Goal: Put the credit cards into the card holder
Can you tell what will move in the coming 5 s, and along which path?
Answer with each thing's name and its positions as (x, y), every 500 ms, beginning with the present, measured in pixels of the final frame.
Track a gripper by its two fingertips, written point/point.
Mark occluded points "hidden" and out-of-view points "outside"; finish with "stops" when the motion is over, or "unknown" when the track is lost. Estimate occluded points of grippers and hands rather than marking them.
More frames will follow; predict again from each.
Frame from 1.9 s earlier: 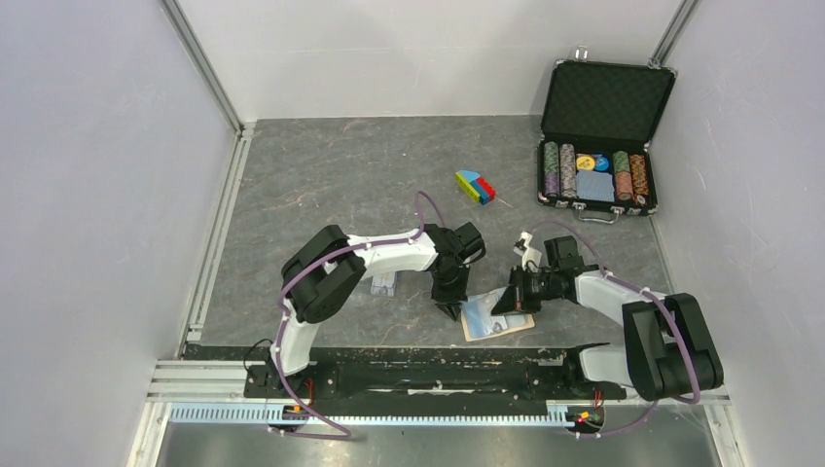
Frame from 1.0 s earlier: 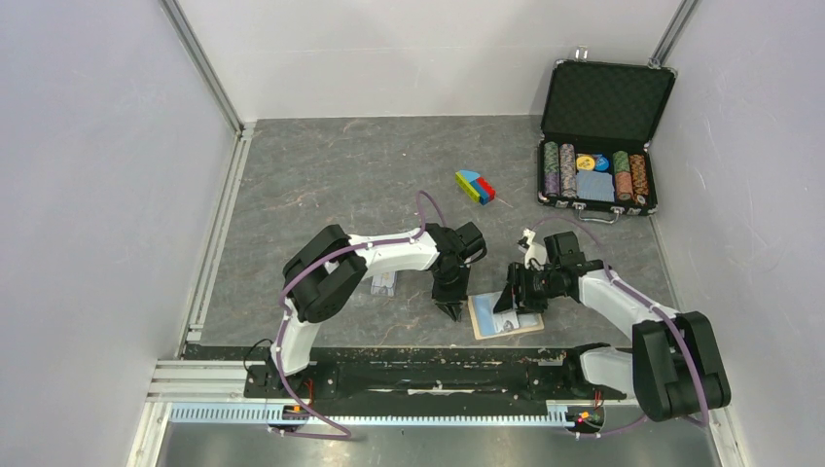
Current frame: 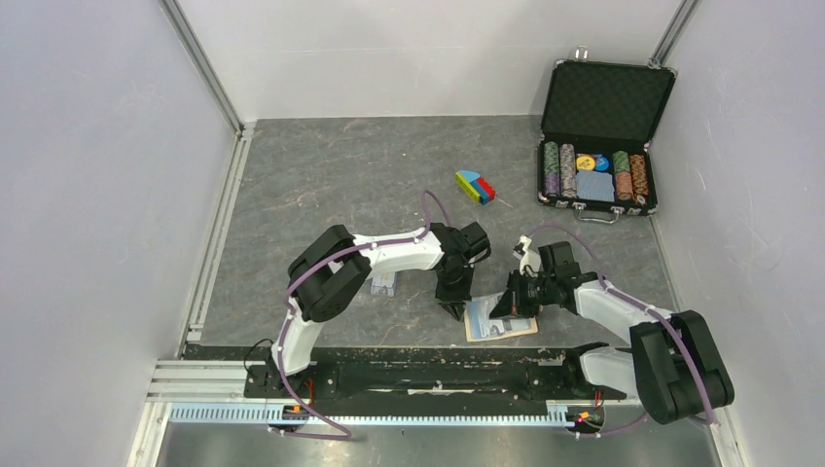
tan card holder with blue sleeves: (500, 316) (507, 317) (513, 318) (515, 315) (508, 315) (488, 317) (474, 320) stops
silver credit card: (495, 320) (505, 321) (513, 321) (517, 318) (505, 317) (481, 318) (463, 319) stops
robot's left gripper: (460, 319)/(461, 319) (453, 315)/(454, 316) (452, 314)/(453, 314) (452, 313)/(453, 313) (463, 319)/(464, 319) (454, 320)/(455, 320) (434, 301)/(442, 303) (433, 292)/(446, 292) (378, 262)/(392, 257) (356, 279)/(371, 276) (366, 282)/(377, 280)
robot's right gripper: (491, 316)/(491, 316) (491, 315)/(496, 316) (495, 316)/(512, 315) (506, 312)/(530, 308) (500, 317)/(509, 316) (482, 320)/(487, 320) (469, 320)/(475, 320) (470, 304)/(480, 303) (446, 295)/(454, 293) (413, 292)/(421, 290) (400, 290)/(408, 288)

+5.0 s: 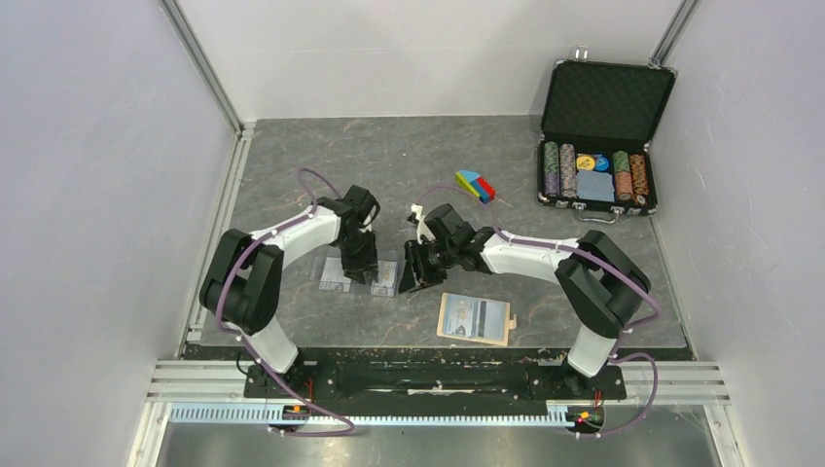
silver credit card: (384, 276) (384, 276) (385, 277) (386, 277) (387, 277) (391, 275) (390, 273) (389, 271) (391, 256) (433, 286) (469, 306)
robot's left gripper: (366, 282)/(377, 280) (374, 282)/(374, 282) (379, 283)/(379, 283) (373, 280)/(380, 280) (378, 280)/(378, 280) (382, 275)/(382, 275) (394, 268)/(394, 268) (397, 277)/(397, 277) (385, 256)/(385, 256) (416, 293)/(416, 293) (464, 313)/(464, 313)
robot's right gripper: (400, 290)/(408, 289) (397, 290)/(405, 289) (396, 292)/(404, 291) (396, 291)/(404, 290) (397, 293)/(405, 292) (399, 296)/(407, 295) (400, 297)/(407, 296) (402, 297)/(409, 296) (410, 278)/(420, 276) (471, 296)/(484, 296) (499, 317)/(514, 317)

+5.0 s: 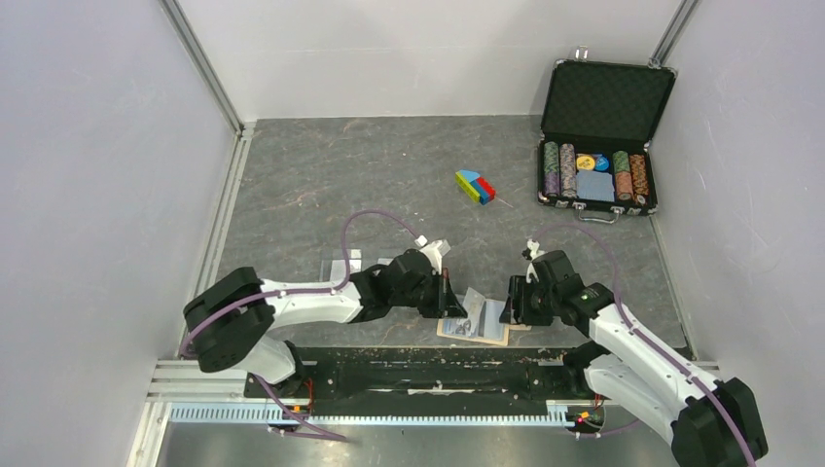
robot's right gripper: (500, 319)/(515, 320) (506, 324)/(518, 324) (506, 324)/(515, 324) (507, 323)/(512, 323) (506, 324)/(507, 324) (496, 319)/(496, 319) stops

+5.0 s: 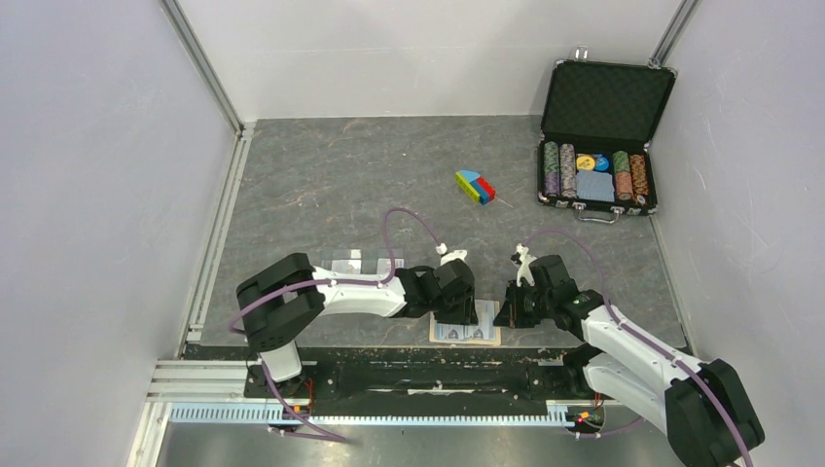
robot's left gripper: (465, 320)/(477, 321) (472, 322)/(481, 323) (462, 303)/(480, 305) (417, 317)/(434, 315) (442, 317)/(451, 316) (441, 321)/(449, 320) (450, 319)/(459, 320) (446, 319)/(458, 321) stops
robot's right gripper: (495, 322)/(495, 322) (496, 322)/(496, 322) (498, 312)/(499, 312) (488, 314)/(488, 314) (475, 321)/(475, 321) (472, 326)/(472, 326) stops

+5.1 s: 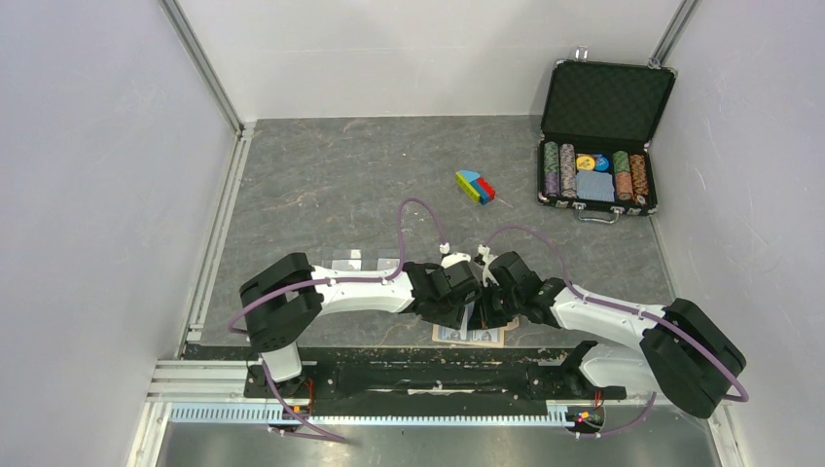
robot's left gripper: (443, 320)/(457, 324) (444, 321)/(454, 323) (445, 321)/(452, 323) (469, 314)/(475, 315) (435, 313)/(447, 313) (434, 314)/(445, 314) (441, 311)/(450, 310) (440, 316)/(450, 316) stops

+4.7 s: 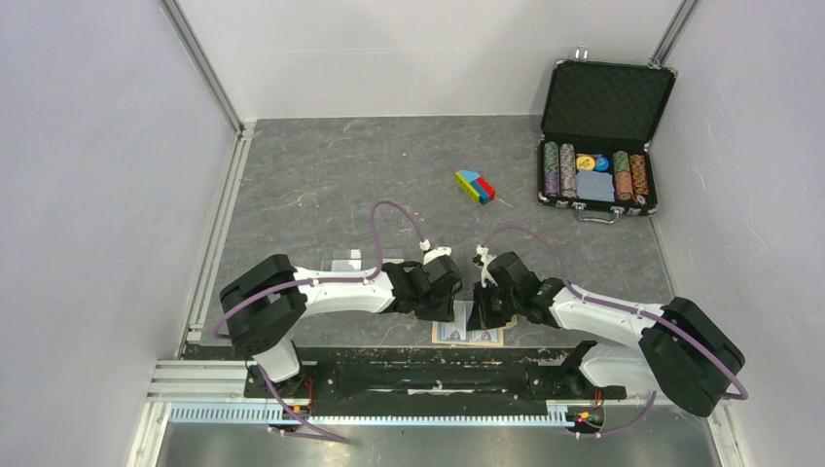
robot's left gripper: (441, 317)/(453, 318) (435, 316)/(450, 317) (438, 317)/(448, 318) (441, 315)/(451, 316) (442, 317)/(452, 319) (456, 311)/(462, 312) (460, 318)/(460, 318) (451, 311)/(460, 313) (468, 323)/(483, 327) (451, 300)/(473, 304) (375, 255)/(399, 249)
robot's right gripper: (467, 328)/(467, 328) (467, 328)/(467, 328) (467, 328)/(467, 328) (467, 328)/(467, 328) (467, 328)/(467, 328) (467, 328)/(467, 328) (468, 328)/(468, 328) (470, 315)/(470, 315) (486, 309)/(486, 309) (474, 301)/(474, 301) (431, 280)/(431, 280)

